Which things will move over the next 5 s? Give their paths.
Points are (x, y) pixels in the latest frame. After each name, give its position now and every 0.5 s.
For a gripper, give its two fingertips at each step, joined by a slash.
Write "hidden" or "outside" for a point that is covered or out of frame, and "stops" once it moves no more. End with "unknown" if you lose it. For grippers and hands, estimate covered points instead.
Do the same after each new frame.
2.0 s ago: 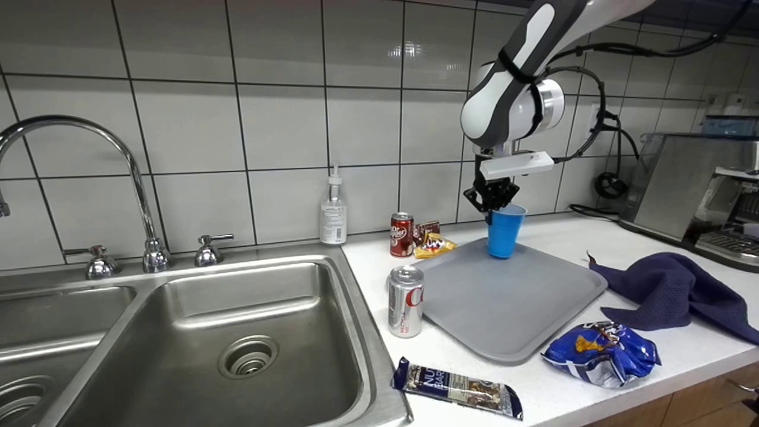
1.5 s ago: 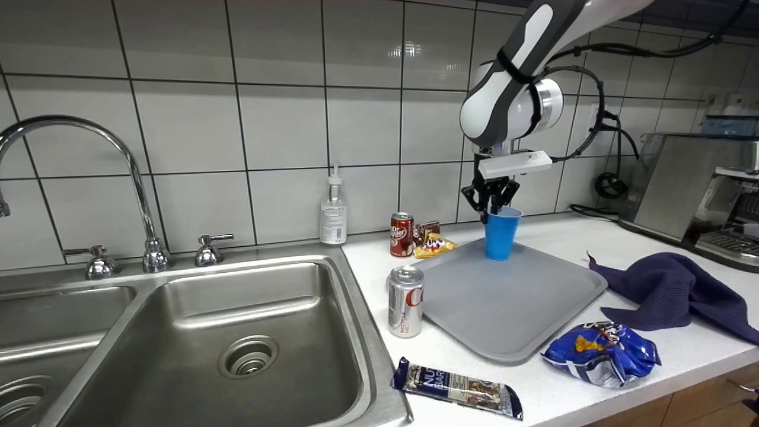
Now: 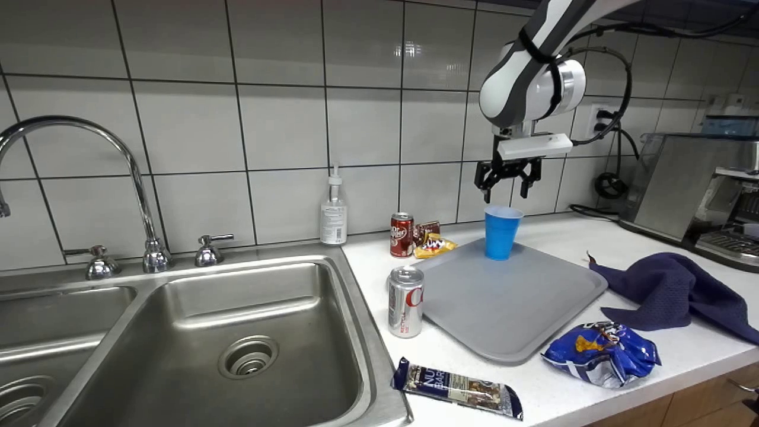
gripper: (522, 197)/(489, 203) (530, 193)/(497, 198) (530, 193)/(498, 199) (534, 193)/(500, 197) (552, 189)/(517, 192) (572, 196)/(538, 199) (600, 201)/(563, 204) (634, 207)/(592, 209) (666, 221)/(622, 224) (700, 230)/(654, 235) (705, 242)/(659, 248)

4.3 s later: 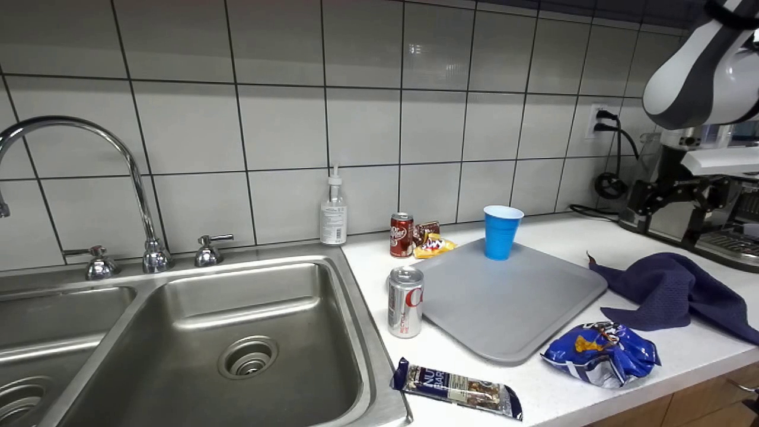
dark blue cloth: (672, 293) (672, 293) (672, 293) (673, 294) (674, 296) (675, 297) (675, 299) (673, 294) (668, 275) (665, 259) (662, 249)
gripper: (692, 228)/(646, 232) (705, 236)/(660, 243) (701, 253)/(657, 260) (692, 265)/(649, 273) (696, 275)/(652, 284) (700, 280)/(659, 290) (684, 287)/(668, 291) (675, 281)/(672, 281) (674, 251)/(672, 251) (673, 229)/(670, 229) (670, 216)/(668, 216)

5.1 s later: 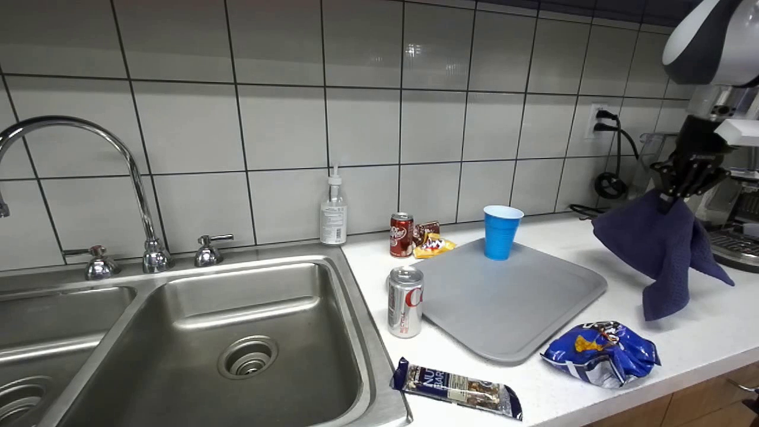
dark blue cloth: (661, 247) (644, 242) (622, 242) (608, 245) (597, 248) (588, 255) (583, 263) (579, 269) (575, 274) (571, 280) (568, 283)
gripper: (669, 213)/(667, 213) (651, 209)/(649, 209) (630, 208)/(628, 208) (617, 211)/(615, 211) (605, 214)/(603, 214) (597, 221)/(594, 221) (592, 231)/(589, 230) (586, 239)/(583, 238) (584, 245)/(581, 245) (583, 253)/(580, 253) (582, 258)/(579, 257)

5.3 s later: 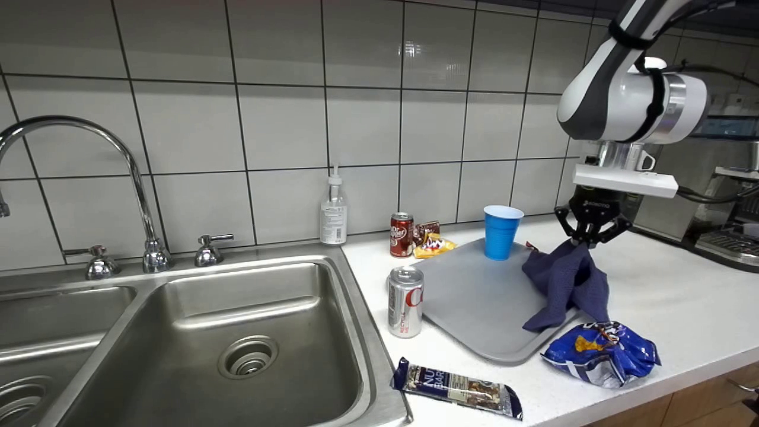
gripper: (581, 259)/(578, 258) (587, 260)/(571, 257) (602, 257)/(560, 250) (614, 253)/(566, 245) (630, 241)/(581, 233) (645, 235)/(596, 227) (658, 230)/(608, 223) (664, 230)/(615, 224) stops

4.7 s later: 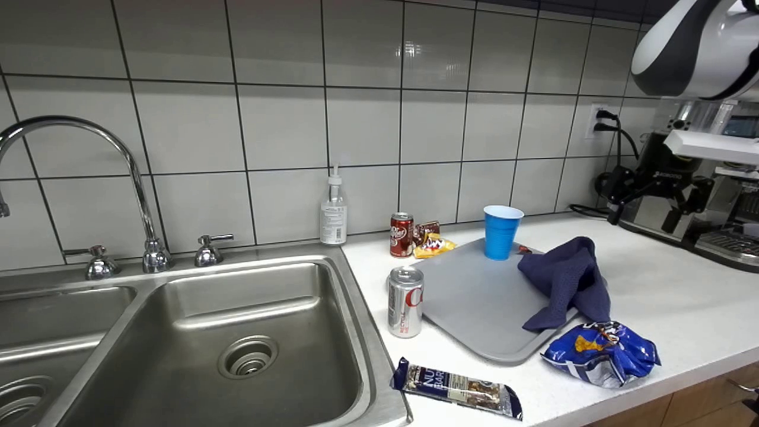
gripper: (665, 231)/(615, 225) (661, 240)/(610, 233) (664, 254)/(608, 248) (676, 274)/(610, 267) (674, 286)/(606, 280) (659, 287)/(591, 282) (655, 287)/(588, 283) (649, 298)/(584, 295) (635, 319)/(571, 316) (631, 331)/(566, 328) (629, 331)/(564, 327)

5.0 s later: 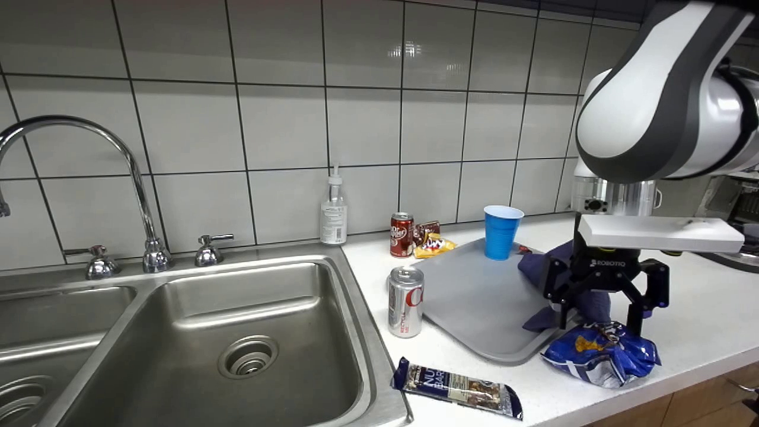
blue chip bag: (601, 353) (601, 353) (602, 353) (603, 353) (605, 353) (607, 348) (604, 327) (593, 303) (577, 286) (559, 286) (548, 285)
gripper: (629, 331)/(564, 327) (633, 330)/(566, 324) (636, 331)/(571, 323) (615, 335)/(588, 332) (602, 334)/(601, 334) (602, 331)/(602, 331) (597, 309)/(596, 309) (586, 283)/(586, 282) (571, 267)/(570, 267) (555, 270)/(555, 270) (540, 268)/(540, 268)

